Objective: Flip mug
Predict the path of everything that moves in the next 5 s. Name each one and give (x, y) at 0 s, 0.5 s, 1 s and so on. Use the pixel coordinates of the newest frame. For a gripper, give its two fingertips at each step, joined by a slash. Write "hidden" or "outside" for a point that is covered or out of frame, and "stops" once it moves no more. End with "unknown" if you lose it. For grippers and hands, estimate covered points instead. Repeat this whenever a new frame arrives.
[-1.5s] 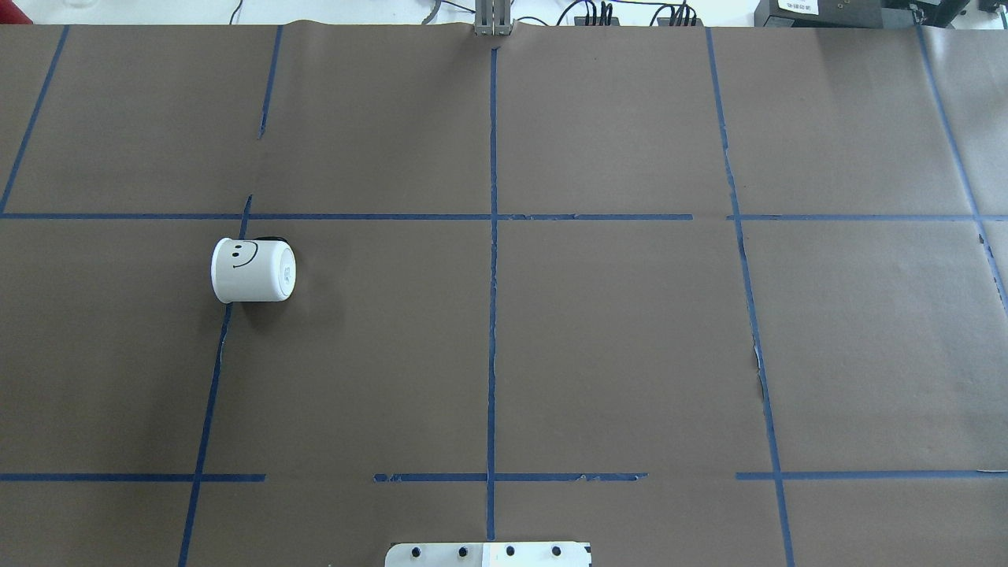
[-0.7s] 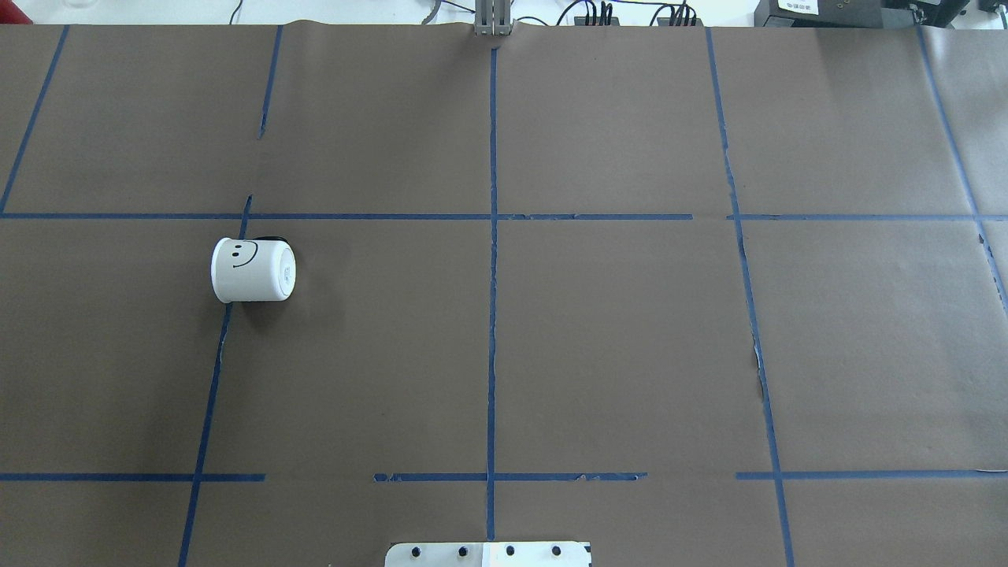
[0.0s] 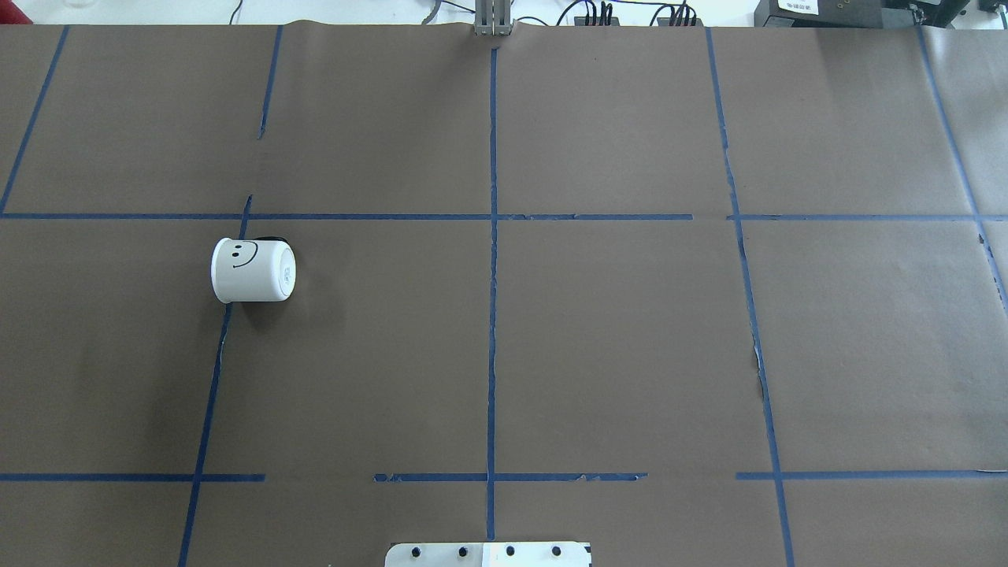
robot's left gripper: outside outside/(24, 176) (118, 200)/(149, 168) (184, 217)/(202, 185) (188, 238)/(201, 217) (192, 254)/(202, 237) (203, 254)/(211, 239) (219, 256)/(227, 242) (231, 265)/(239, 252) (240, 270)/(248, 259) (248, 269)/(251, 265)

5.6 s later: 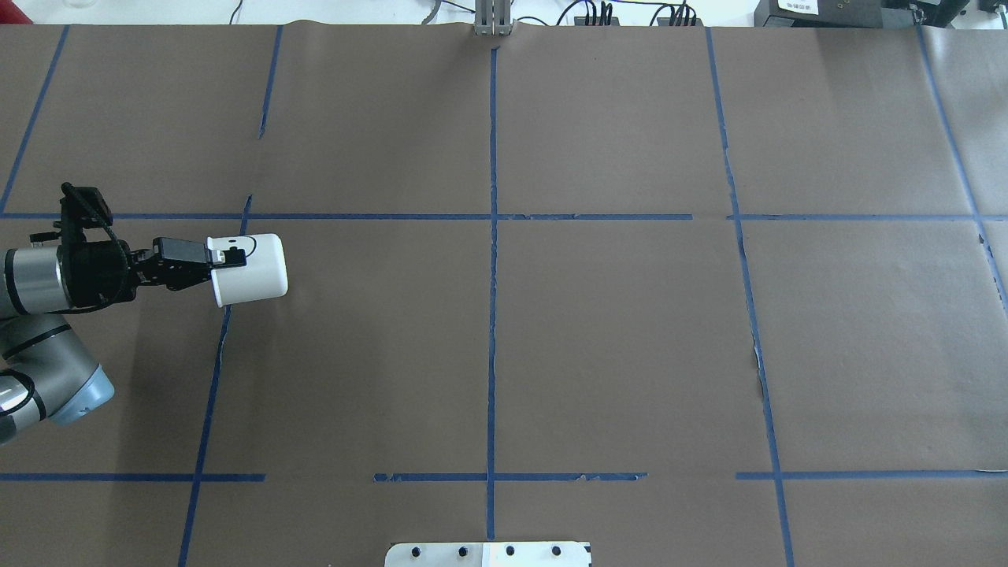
white smiley mug: (247, 269) (307, 237) (368, 207) (436, 230) (483, 248) (489, 258) (491, 263) stops
robot's left gripper: (246, 259)/(246, 258) (288, 230)/(288, 228) (380, 187)/(383, 185) (467, 208)/(470, 207) (509, 250)/(512, 249) (509, 270)/(512, 270) (509, 270)/(512, 270) (510, 273)/(513, 273) (512, 273)/(515, 273) (516, 272)/(519, 272) (502, 271)/(531, 271)

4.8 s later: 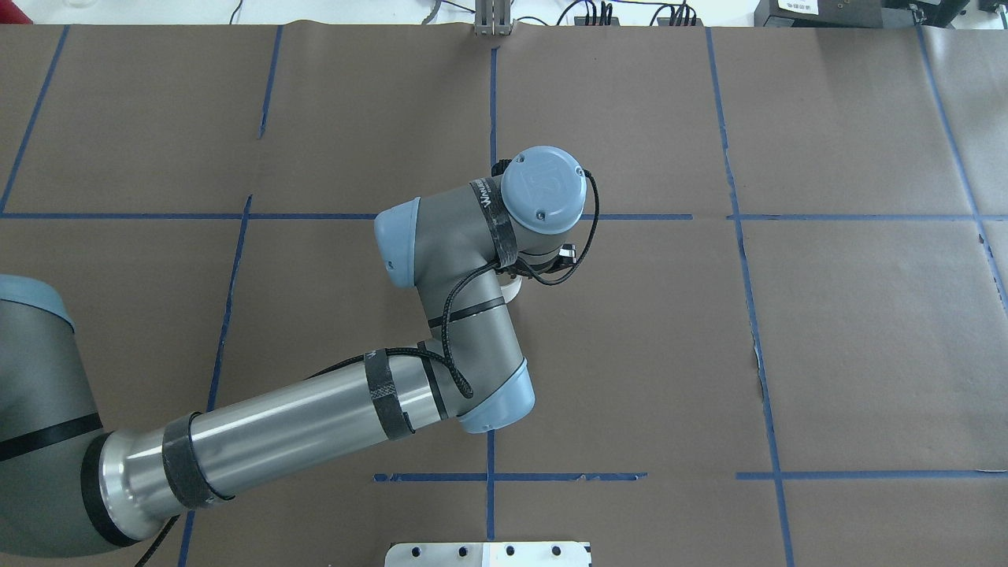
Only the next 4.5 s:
robot's left gripper: (511, 272)/(522, 272) (486, 254)/(539, 253) (399, 203)/(464, 205) (232, 155)/(302, 167) (53, 153)/(121, 171) outside outside outside outside outside

